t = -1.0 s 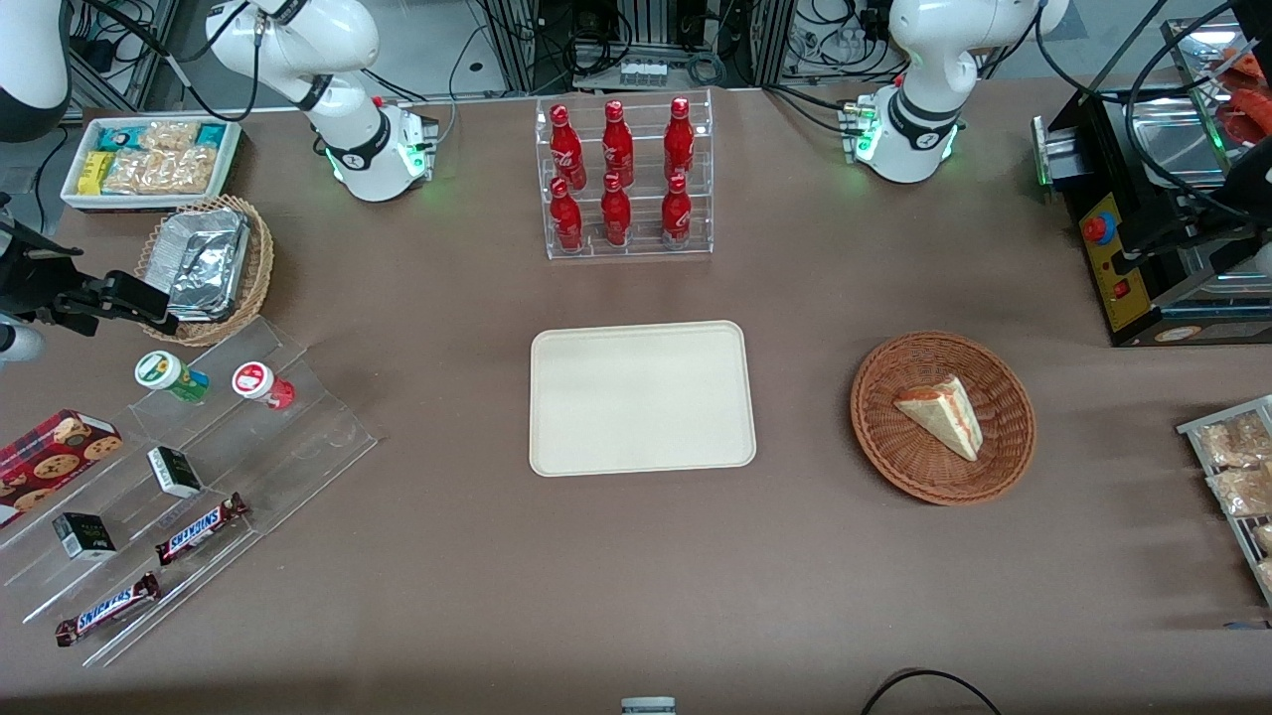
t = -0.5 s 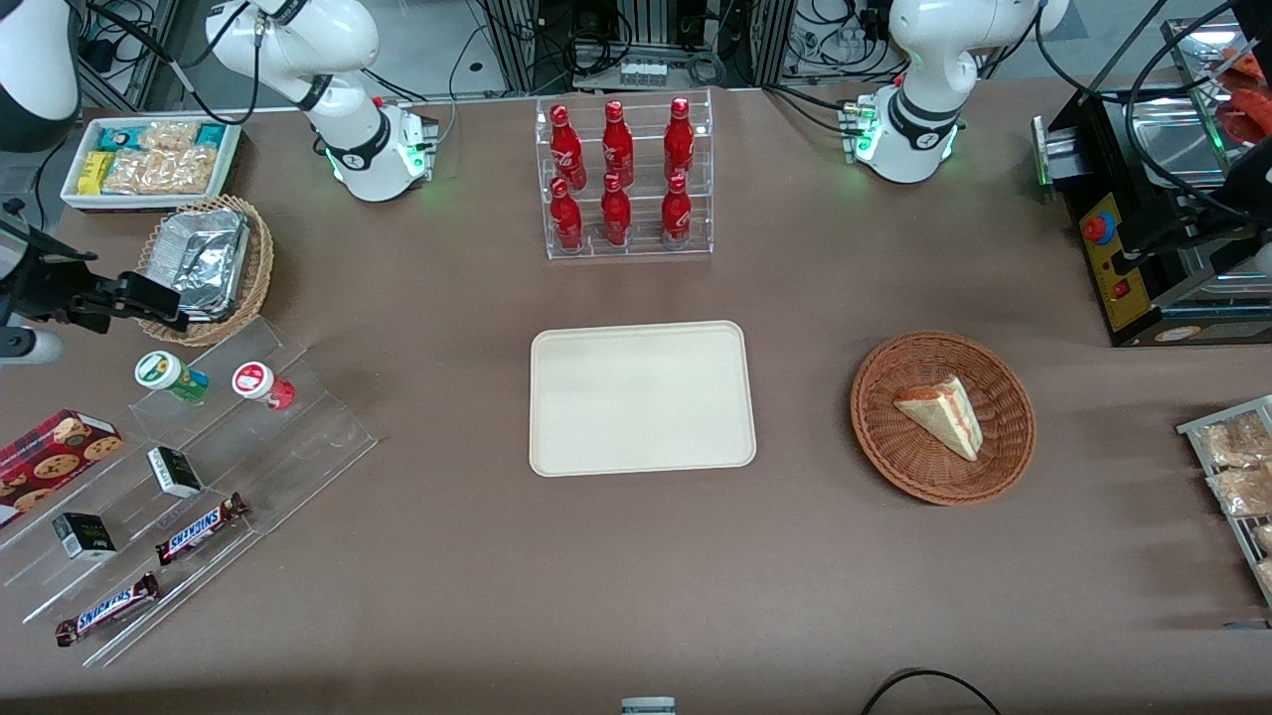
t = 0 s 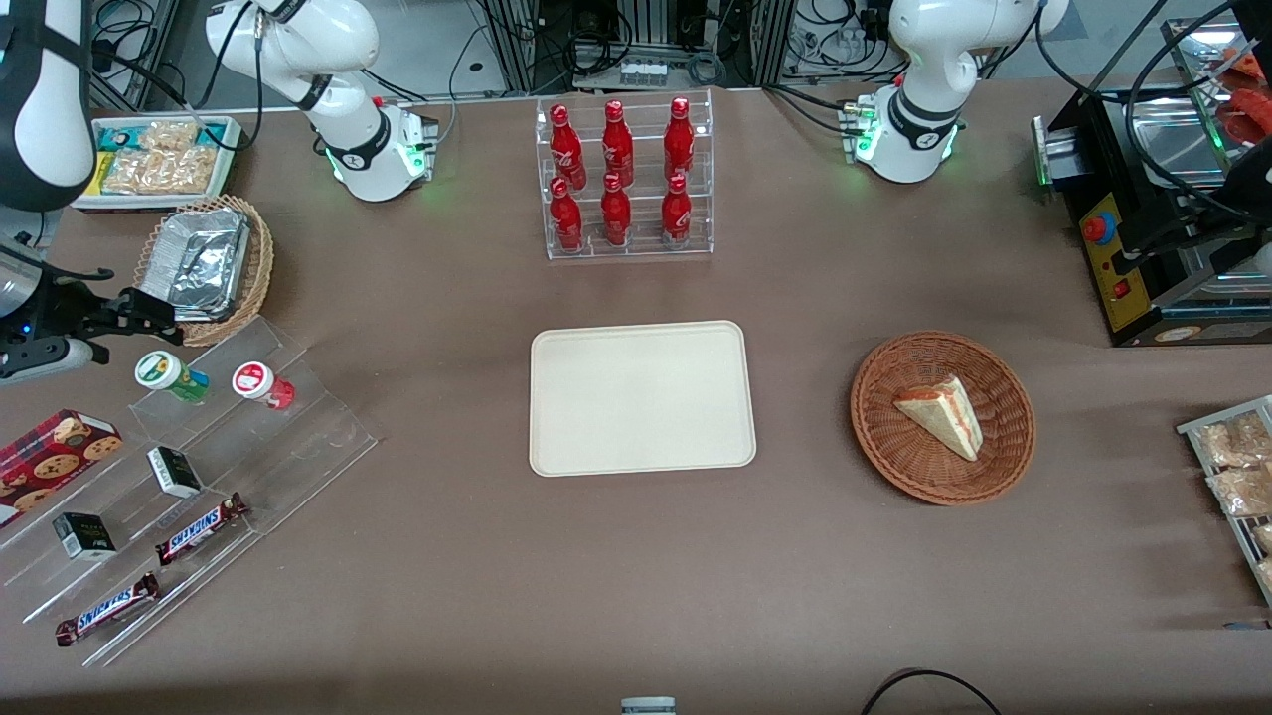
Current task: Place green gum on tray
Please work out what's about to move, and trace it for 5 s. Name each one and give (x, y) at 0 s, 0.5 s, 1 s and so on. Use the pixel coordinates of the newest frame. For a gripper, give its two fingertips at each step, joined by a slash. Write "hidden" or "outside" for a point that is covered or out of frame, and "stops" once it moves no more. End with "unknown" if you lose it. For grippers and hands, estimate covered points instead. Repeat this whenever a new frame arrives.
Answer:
green gum canister with white lid: (171, 375) (171, 375) (171, 375) (171, 375) (171, 375) (171, 375) (152, 375) (168, 354) (316, 329) hidden hidden
black two-finger gripper: (177, 340)/(183, 326) (151, 359)/(163, 336) (169, 361)/(187, 338) (175, 365)/(195, 344) (173, 375)/(197, 353) (161, 387)/(187, 363) (142, 387)/(168, 363) (160, 368)/(182, 339) (314, 345)/(328, 313) (476, 327)/(510, 310) (583, 351)/(616, 343)

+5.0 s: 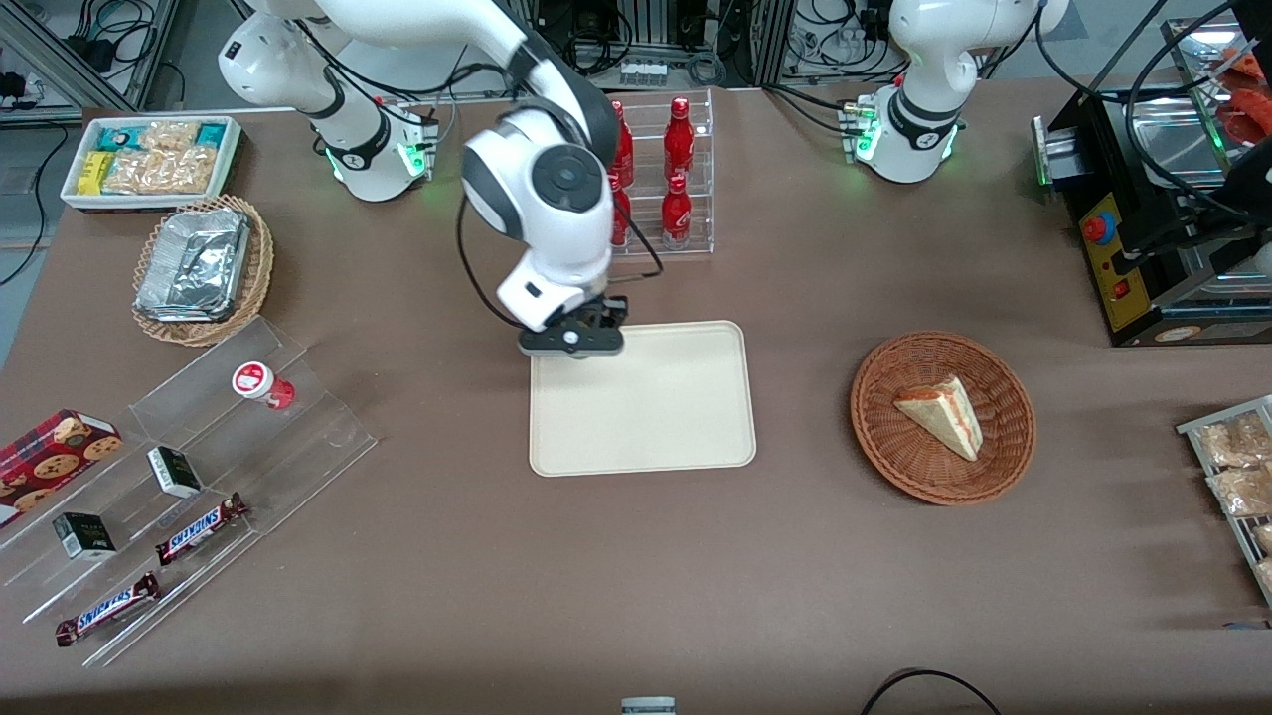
black two-finger gripper: (580, 350)/(614, 342) (612, 361)/(644, 359) (618, 365)/(652, 363) (618, 365)/(652, 363) (612, 365)/(662, 360) (595, 310)/(641, 298) (491, 251)/(501, 225) (362, 227)/(364, 202) (271, 223)/(273, 197) (199, 230)/(201, 208) (165, 275)/(167, 259)

